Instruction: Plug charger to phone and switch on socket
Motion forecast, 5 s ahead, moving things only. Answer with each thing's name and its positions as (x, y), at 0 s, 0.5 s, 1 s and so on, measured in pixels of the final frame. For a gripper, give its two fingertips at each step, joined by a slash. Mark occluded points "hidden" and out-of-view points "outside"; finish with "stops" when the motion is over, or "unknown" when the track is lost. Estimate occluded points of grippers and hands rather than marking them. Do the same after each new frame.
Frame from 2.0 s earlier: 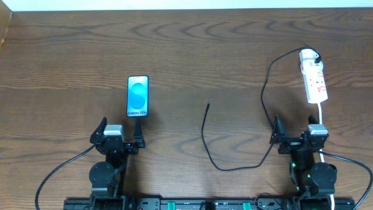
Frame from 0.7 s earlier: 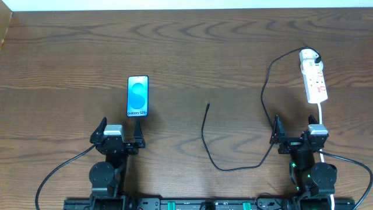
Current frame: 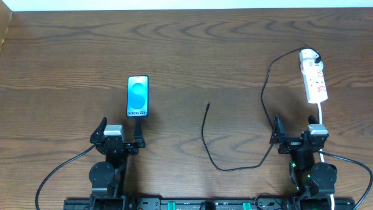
robot's left gripper: (107, 118)/(137, 119) (107, 118)/(137, 119) (107, 118)/(137, 119) (107, 118)/(137, 119) (107, 119)/(137, 119) (101, 109)/(133, 110) (101, 85)/(133, 85) (113, 84)/(140, 83) (117, 91)/(139, 90) (114, 90)/(142, 89) (119, 96)/(145, 95)

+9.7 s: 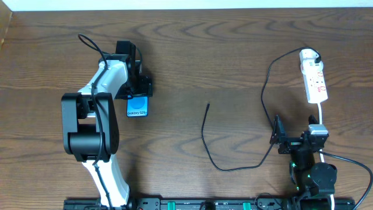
blue-screen smartphone: (138, 96) (137, 96) (137, 96) (137, 96) (137, 96) (137, 96) (137, 97) (136, 95) (144, 92) (166, 87) (181, 81)
robot's left gripper: (127, 95)/(148, 94) (127, 95)/(148, 94) (128, 95)/(147, 94) (128, 95)/(147, 94) (129, 95)/(147, 94) (129, 95)/(147, 94) (129, 95)/(147, 95) (127, 94)/(146, 94) (132, 91)/(150, 89) (165, 89)/(176, 76) (181, 86)/(184, 65)

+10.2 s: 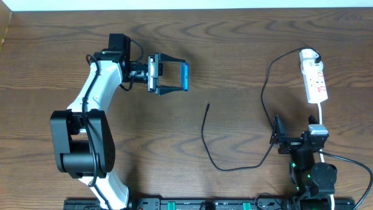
blue-screen smartphone: (184, 76) (182, 76) (181, 73) (181, 68) (181, 67) (181, 67) (182, 68) (186, 70) (196, 73) (207, 78) (212, 80)
robot's left gripper: (183, 85)/(184, 62) (180, 88)/(183, 66) (179, 77)/(181, 56) (179, 74)/(181, 53) (179, 73)/(181, 52) (178, 72)/(180, 52) (176, 73)/(179, 52) (184, 77)/(188, 57) (192, 81)/(196, 61) (205, 87)/(210, 67) (209, 89)/(214, 69)
robot's right gripper: (278, 116)/(309, 117) (278, 116)/(309, 117) (279, 116)/(309, 117) (281, 114)/(313, 114) (283, 103)/(316, 102) (255, 67)/(281, 62) (244, 46)/(263, 45) (223, 65)/(242, 64) (207, 82)/(226, 79) (208, 83)/(226, 81) (212, 82)/(227, 81)

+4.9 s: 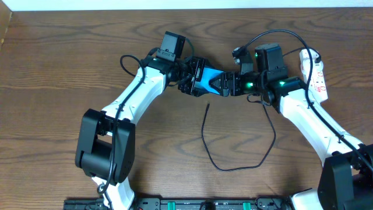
blue-screen smartphone: (212, 80) (216, 80) (219, 83) (243, 72) (252, 51) (232, 42) (223, 40) (220, 43) (203, 37) (174, 41) (149, 49)
robot's left gripper: (209, 89)/(214, 69) (214, 89)/(219, 69) (214, 88)/(220, 68) (213, 88)/(220, 59) (214, 59)/(220, 31) (216, 49)/(221, 22) (215, 41)/(218, 26) (215, 33)/(215, 32) (204, 30)/(204, 29) (155, 29)/(155, 28) (156, 36)/(156, 35)
robot's right gripper: (210, 82)/(227, 81) (214, 82)/(227, 81) (221, 83)/(221, 83) (242, 73)/(242, 73) (262, 51)/(262, 51) (231, 40)/(231, 40) (224, 40)/(224, 40) (221, 42)/(221, 43) (225, 23)/(223, 47) (243, 21)/(245, 40) (230, 28)/(247, 46)

